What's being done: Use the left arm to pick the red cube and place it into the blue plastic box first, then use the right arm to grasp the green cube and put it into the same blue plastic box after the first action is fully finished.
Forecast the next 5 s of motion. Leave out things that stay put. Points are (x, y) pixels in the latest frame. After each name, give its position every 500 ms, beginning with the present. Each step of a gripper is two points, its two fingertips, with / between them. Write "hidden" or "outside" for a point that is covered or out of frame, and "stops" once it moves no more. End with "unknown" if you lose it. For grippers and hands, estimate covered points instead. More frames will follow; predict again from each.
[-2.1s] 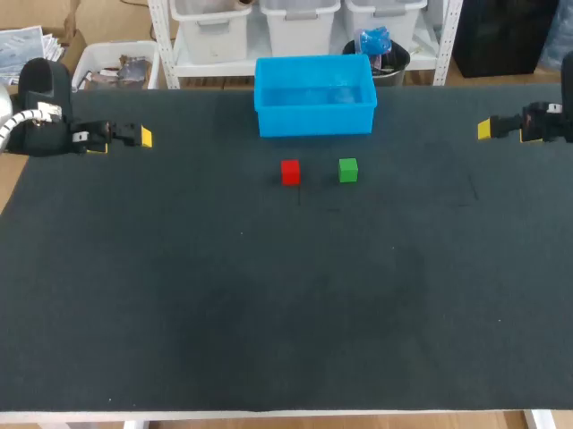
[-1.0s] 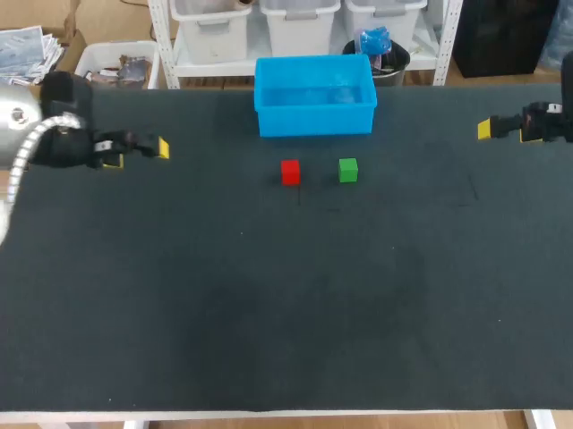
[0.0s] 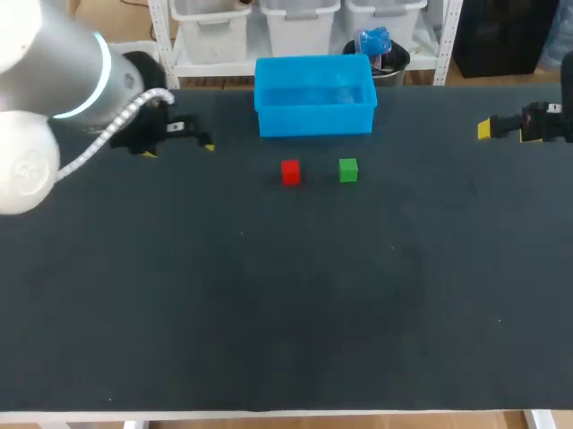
red cube: (290, 173) (290, 173) (290, 173) (290, 173) (290, 173) (290, 170) (288, 163) (287, 156) (278, 127) (250, 102) (238, 101)
robot's left gripper: (153, 152)/(204, 146) (207, 148)/(258, 144) (234, 156)/(284, 153) (256, 158)/(305, 157) (262, 167)/(310, 167) (261, 173)/(309, 173) (271, 173)/(296, 172) (276, 169)/(292, 168) (271, 122)/(288, 122) (239, 99)/(256, 101) (229, 99)/(244, 101)

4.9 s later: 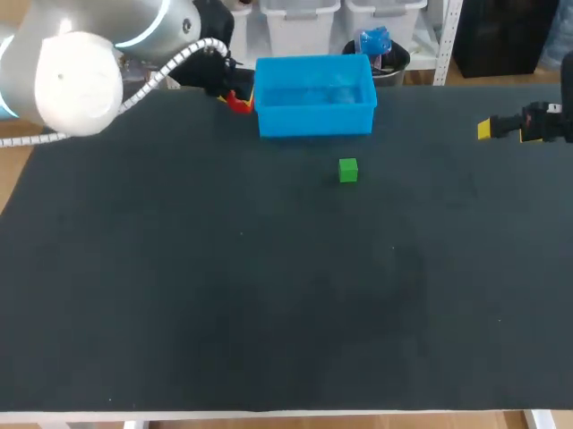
red cube: (238, 101) (238, 102) (257, 91) (280, 73) (286, 69) (287, 78) (288, 92) (288, 106) stops
robot's left gripper: (229, 98)/(245, 100) (228, 100)/(244, 102) (246, 88)/(261, 91) (273, 71)/(286, 73) (279, 66)/(292, 69) (281, 76)/(294, 79) (283, 85)/(296, 88) (282, 84)/(305, 89) (275, 59)/(313, 69) (257, 58)/(296, 68) (244, 67)/(282, 76)

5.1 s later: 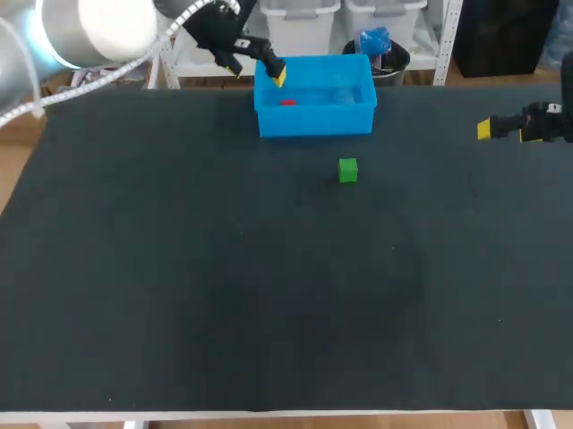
robot's left gripper: (238, 73)/(278, 82) (207, 108)/(246, 119) (183, 137)/(220, 151) stops
robot's right gripper: (484, 133)/(523, 136) (484, 133)/(523, 136) (484, 133)/(523, 136) (484, 133)/(523, 136) (472, 136)/(512, 140) (414, 125)/(461, 127) (386, 131)/(436, 128) (387, 130)/(436, 127) (360, 137)/(410, 134) (334, 145)/(383, 141) (332, 152)/(380, 147)

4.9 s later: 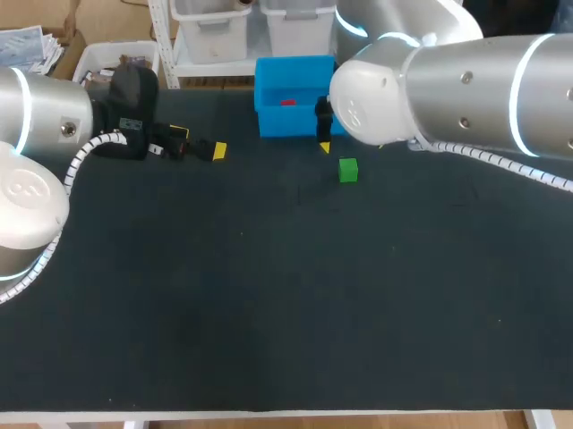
green cube: (348, 170) (348, 170) (348, 170) (348, 170) (353, 163) (353, 145) (353, 123) (353, 102) hidden hidden hidden
robot's right gripper: (333, 149)/(381, 144) (330, 163)/(377, 158) (331, 167)/(377, 161) (338, 168)/(370, 164) (349, 166)/(365, 164) (341, 111)/(358, 110) (342, 96)/(359, 95) (344, 97)/(361, 97) (341, 84)/(357, 83) (335, 63)/(351, 62) (336, 61)/(351, 60)

